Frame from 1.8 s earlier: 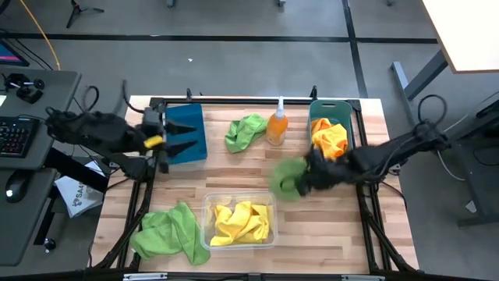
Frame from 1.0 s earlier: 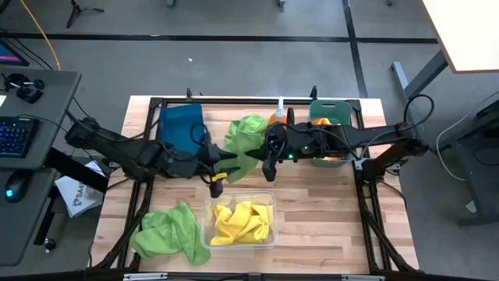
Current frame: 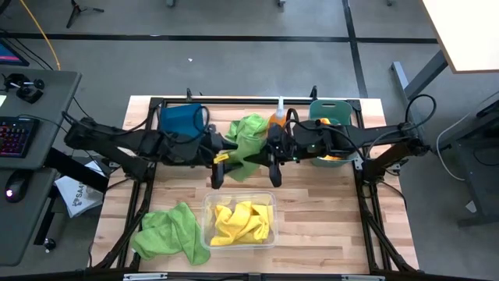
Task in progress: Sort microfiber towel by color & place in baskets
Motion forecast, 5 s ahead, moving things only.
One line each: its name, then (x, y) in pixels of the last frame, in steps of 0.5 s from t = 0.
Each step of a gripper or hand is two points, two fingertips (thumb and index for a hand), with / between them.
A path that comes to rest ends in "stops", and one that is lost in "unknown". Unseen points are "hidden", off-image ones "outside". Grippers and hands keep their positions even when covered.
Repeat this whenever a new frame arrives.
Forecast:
green microfiber towel: (245, 157) (242, 162) (176, 124) (179, 129) (181, 133) (184, 137) (184, 133) stops
green microfiber towel: (171, 235) (171, 235) (171, 235) (171, 235) (171, 235) (171, 235) (171, 235) (171, 235) (171, 235) (169, 228) (173, 203)
robot's left gripper: (240, 148)/(244, 164) (246, 158)/(246, 159) (177, 122)/(177, 122) (166, 124)/(166, 124) (173, 119)/(174, 119) (175, 130)/(182, 131) (186, 150)/(194, 152) (184, 227)/(186, 235) (170, 222)/(173, 232) (169, 226)/(172, 236) (156, 197)/(156, 197)
robot's right gripper: (246, 158)/(246, 158) (246, 162)/(246, 157) (267, 149)/(272, 134) (267, 149)/(273, 135) (266, 149)/(273, 136) (268, 148)/(275, 135) (270, 147)/(277, 133) (274, 145)/(283, 131) (275, 138)/(284, 126) stops

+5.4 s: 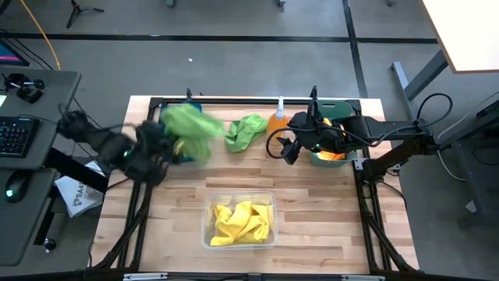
green microfiber towel: (193, 130) (187, 129) (182, 127) (184, 130) (185, 132) stops
robot's left gripper: (180, 135)/(180, 135) (178, 122)/(178, 122) (186, 122)/(186, 122) (181, 114)/(181, 114) (178, 139)/(178, 139) (182, 138)/(182, 138) (180, 143)/(180, 143) (184, 130)/(185, 136) (195, 121)/(200, 129) (236, 131)/(241, 139) (239, 133)/(244, 140)
robot's right gripper: (278, 139)/(288, 127) (278, 137)/(288, 125) (274, 142)/(284, 130) (276, 143)/(285, 131) (276, 139)/(286, 127) (274, 138)/(285, 127) (274, 141)/(284, 130) (273, 140)/(283, 129) (272, 140)/(282, 129) (267, 141)/(276, 129) (270, 137)/(279, 125)

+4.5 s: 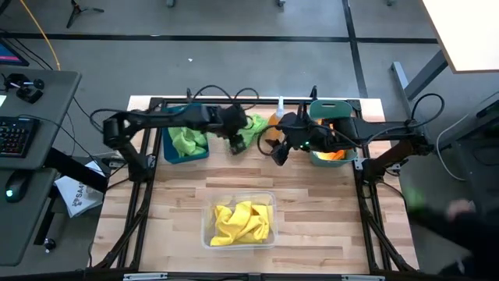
green microfiber towel: (245, 132) (243, 133) (240, 135) (227, 133) (205, 131) (184, 128) stops
robot's left gripper: (236, 131)/(241, 139) (239, 133)/(244, 140) (232, 144)/(233, 147) (214, 101)/(214, 101) (162, 97)/(162, 97) (176, 144)/(176, 144) (181, 141)/(181, 141) (185, 135)/(188, 136) (182, 120)/(189, 123) (189, 129)/(189, 129) (185, 132)/(185, 132)

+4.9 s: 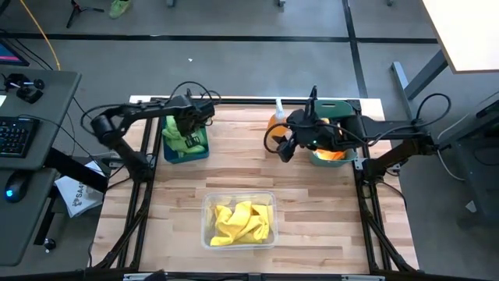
green microfiber towel: (186, 138) (191, 138) (195, 137) stops
green microfiber towel: (186, 135) (190, 135) (194, 134) stops
green microfiber towel: (186, 130) (190, 129) (195, 128) stops
blue plastic basket: (185, 133) (189, 132) (194, 131) stops
robot's left gripper: (185, 131)/(185, 131) (195, 134)/(195, 134) (200, 132)/(200, 132) (198, 115)/(198, 115) (215, 132)/(215, 133) (214, 159)/(214, 159) (198, 157)/(198, 157) (195, 152)/(195, 152) stops
robot's right gripper: (273, 137)/(283, 126) (273, 150)/(282, 140) (271, 152)/(281, 142) (268, 149)/(277, 137) (277, 148)/(283, 137) (305, 153)/(305, 153) (318, 164)/(318, 164) (312, 171)/(312, 171) (304, 162)/(304, 162) (313, 164)/(313, 164) (320, 163)/(320, 163)

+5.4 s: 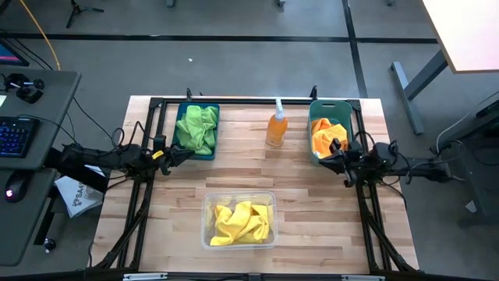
human hand: outside outside outside outside outside outside outside outside outside (2, 216)/(24, 194) (2, 191)/(26, 179)
robot's left gripper: (195, 153)/(195, 153) (195, 153)/(195, 153) (195, 153)/(195, 153) (192, 151)/(192, 151) (193, 160)/(193, 160) (194, 172)/(194, 172) stops

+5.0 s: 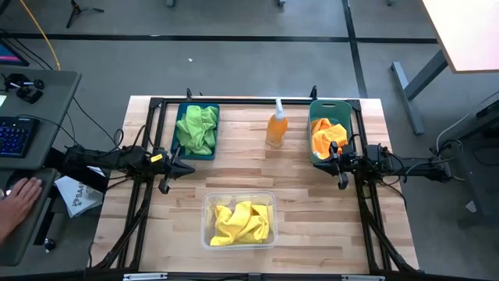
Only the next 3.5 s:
human hand: (2, 191)/(26, 179) (2, 187)/(25, 178) (2, 182)/(23, 176) (1, 183)/(20, 174) (1, 185)/(17, 172) (0, 186)/(14, 171) stops

